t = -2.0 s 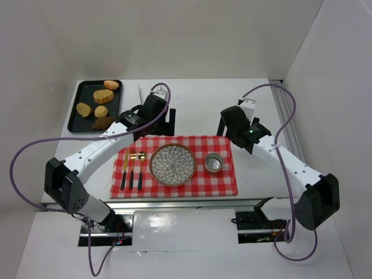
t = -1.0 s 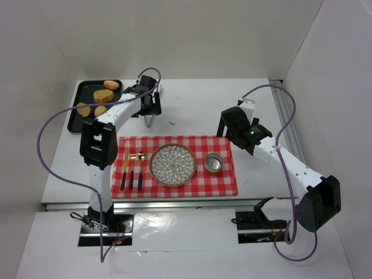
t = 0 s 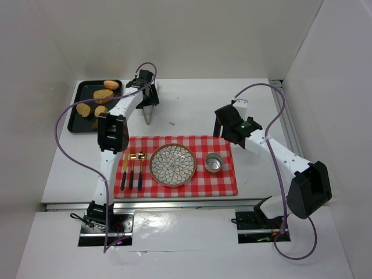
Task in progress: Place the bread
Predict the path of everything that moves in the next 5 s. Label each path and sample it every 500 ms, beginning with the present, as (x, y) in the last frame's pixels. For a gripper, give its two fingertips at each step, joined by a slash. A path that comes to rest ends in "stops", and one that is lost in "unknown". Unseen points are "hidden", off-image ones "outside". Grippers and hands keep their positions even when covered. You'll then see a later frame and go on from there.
metal tongs: (148, 103) (147, 102) (140, 94) (124, 95) (113, 96) (107, 104) (104, 113) (103, 110) (115, 116) (152, 145) (163, 161)
small round bun: (101, 111) (101, 111) hidden (101, 111) (101, 111) (101, 111) hidden hidden hidden (168, 136) (179, 152)
robot's left gripper: (142, 108)/(155, 105) (144, 109)/(152, 108) (137, 96)/(141, 96) (120, 104)/(128, 103) (107, 105)/(116, 104) (100, 109)/(110, 107) (99, 121)/(108, 118) (101, 117)/(107, 115) (109, 106)/(114, 104) (151, 148)/(156, 150) (163, 167)/(168, 170)

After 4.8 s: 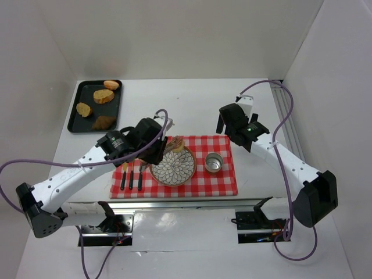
metal tongs: (161, 155) (166, 167) (164, 158) (114, 116) (111, 93) (112, 89) (114, 89) (115, 92) (107, 87) (135, 121) (147, 159)
small round bun: (177, 145) (180, 160) (182, 167) stops
oval orange bread roll: (111, 85) (111, 85) (111, 85) (111, 85) hidden hidden hidden hidden (102, 74) (146, 103) (168, 145)
robot's left gripper: (157, 156)/(162, 158) (160, 170)/(169, 176) (155, 160)/(166, 165) (108, 128)/(118, 124) (107, 99)/(116, 95) (111, 98)/(119, 94) (112, 95)/(119, 91) (115, 97)/(119, 95) (105, 91)/(109, 88) (133, 126)/(137, 125) (144, 165)/(148, 166)
robot's right gripper: (224, 126)/(245, 130) (225, 127)/(246, 131) (224, 127)/(245, 131) (223, 127)/(244, 130) (219, 128)/(239, 131) (217, 128)/(238, 131) (217, 129)/(238, 131) (217, 130)/(237, 133) (217, 129)/(236, 132) (217, 129)/(237, 131) (220, 124)/(240, 127)

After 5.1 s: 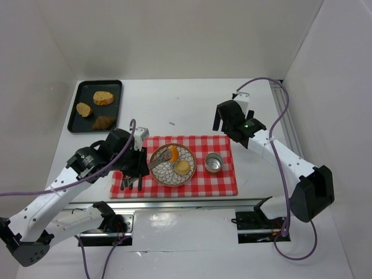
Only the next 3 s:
metal tongs: (149, 167) (150, 170) (149, 151) (149, 106) (155, 99) (158, 107) (159, 109)
oval orange bread roll: (173, 154) (170, 159) (168, 162) stops
robot's left gripper: (145, 171)/(149, 172) (145, 178)/(152, 181) (142, 160)/(152, 162) (145, 110)/(154, 109) (148, 103)/(158, 102) (144, 109)/(160, 107) (135, 114)/(154, 113)
robot's right gripper: (220, 124)/(241, 127) (221, 123)/(242, 127) (221, 123)/(242, 127) (224, 122)/(245, 127) (225, 125)/(246, 130) stops

